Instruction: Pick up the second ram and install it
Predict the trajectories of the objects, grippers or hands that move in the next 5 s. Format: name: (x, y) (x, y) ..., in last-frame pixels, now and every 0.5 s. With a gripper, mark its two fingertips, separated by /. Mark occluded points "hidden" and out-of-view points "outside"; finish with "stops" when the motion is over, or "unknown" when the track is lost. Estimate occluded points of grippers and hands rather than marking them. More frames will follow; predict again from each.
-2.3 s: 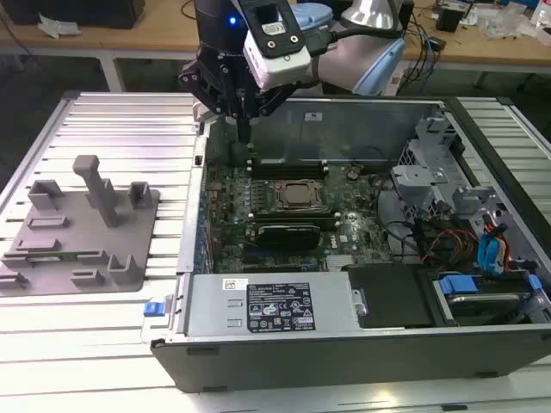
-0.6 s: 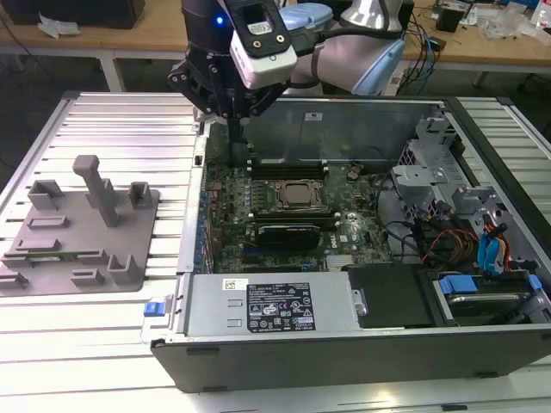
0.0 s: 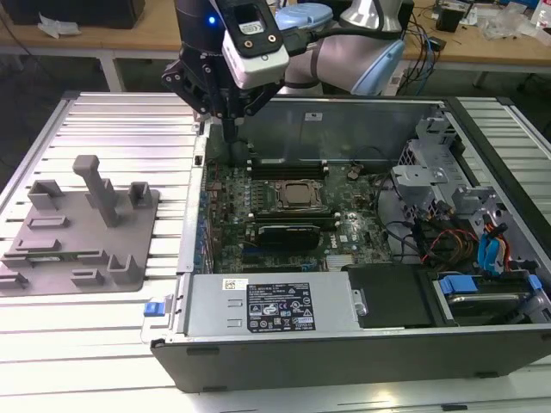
gripper: (228, 153)/(228, 153) (221, 153)/(221, 153) (216, 153)/(216, 153) (205, 153)/(205, 153) (194, 153)/(194, 153) (174, 153)/(174, 153) (152, 154)/(152, 154) (137, 154)/(137, 154) (118, 154)/(118, 154) (95, 154)/(95, 154) (79, 155)/(79, 155)

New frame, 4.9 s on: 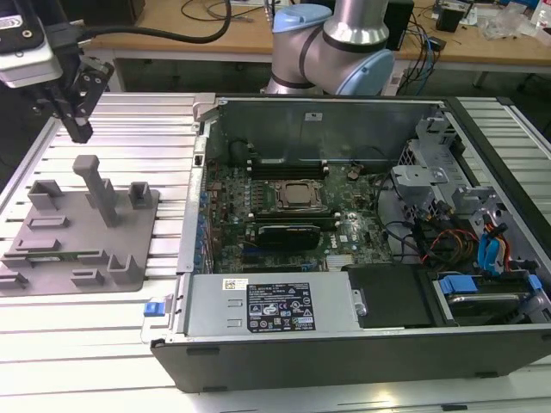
gripper: (82, 155)/(82, 155) (71, 155)/(71, 155) (50, 155)/(50, 155) (31, 156)/(31, 156) (12, 158)/(12, 158) (8, 160)/(8, 160) (9, 169)/(9, 169) (13, 179)/(13, 179) (17, 193)/(17, 193) (20, 205)/(20, 205) (21, 209)/(21, 209)

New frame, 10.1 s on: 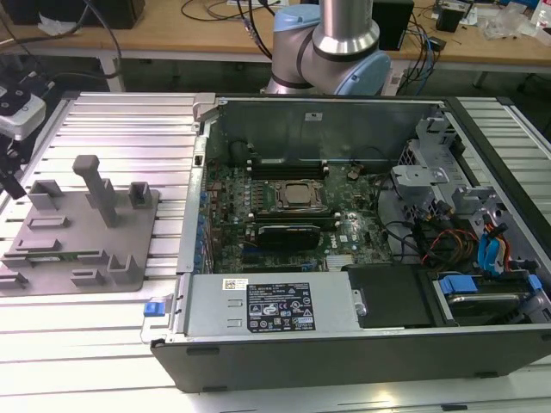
gripper: (15, 210)/(15, 210) (14, 211)/(14, 211) (13, 211)/(13, 211) (12, 211)/(12, 211) (11, 212)/(11, 212) (10, 212)/(10, 212) (9, 213)/(9, 213) (12, 217)/(12, 217) (19, 225)/(19, 225) (25, 239)/(25, 239) (24, 248)/(24, 248)

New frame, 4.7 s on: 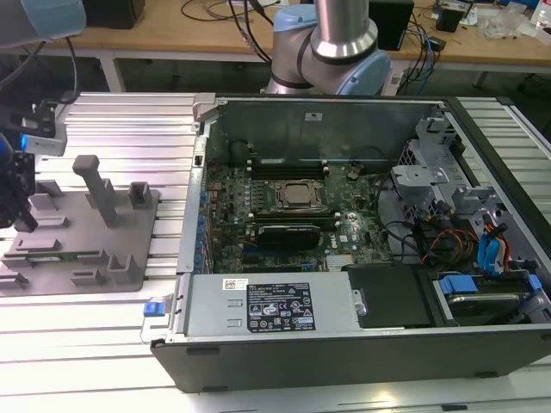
gripper: (24, 243)/(24, 243) (25, 251)/(25, 251) (28, 259)/(28, 259) (30, 262)/(30, 262) (32, 259)/(29, 265) (36, 259)/(30, 274) (39, 262)/(34, 277) (38, 267)/(36, 272) stops

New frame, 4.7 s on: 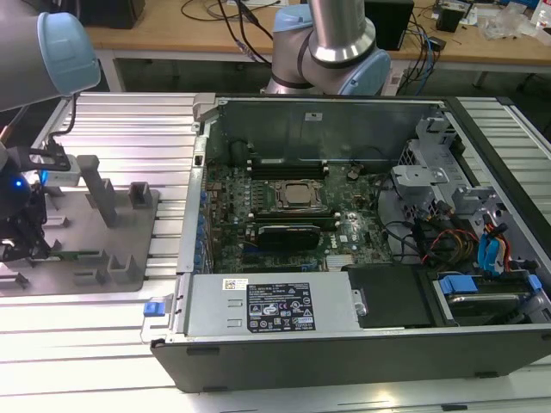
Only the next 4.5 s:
green RAM stick: (53, 256) (50, 253) (47, 249) (41, 241) (33, 231) (25, 220) (12, 203) (2, 180) (0, 163) (0, 154)
gripper: (38, 270)/(37, 272) (38, 271)/(38, 271) (35, 267)/(35, 267) (28, 259)/(28, 259) (20, 249)/(20, 249) (11, 238)/(11, 238) outside outside outside outside

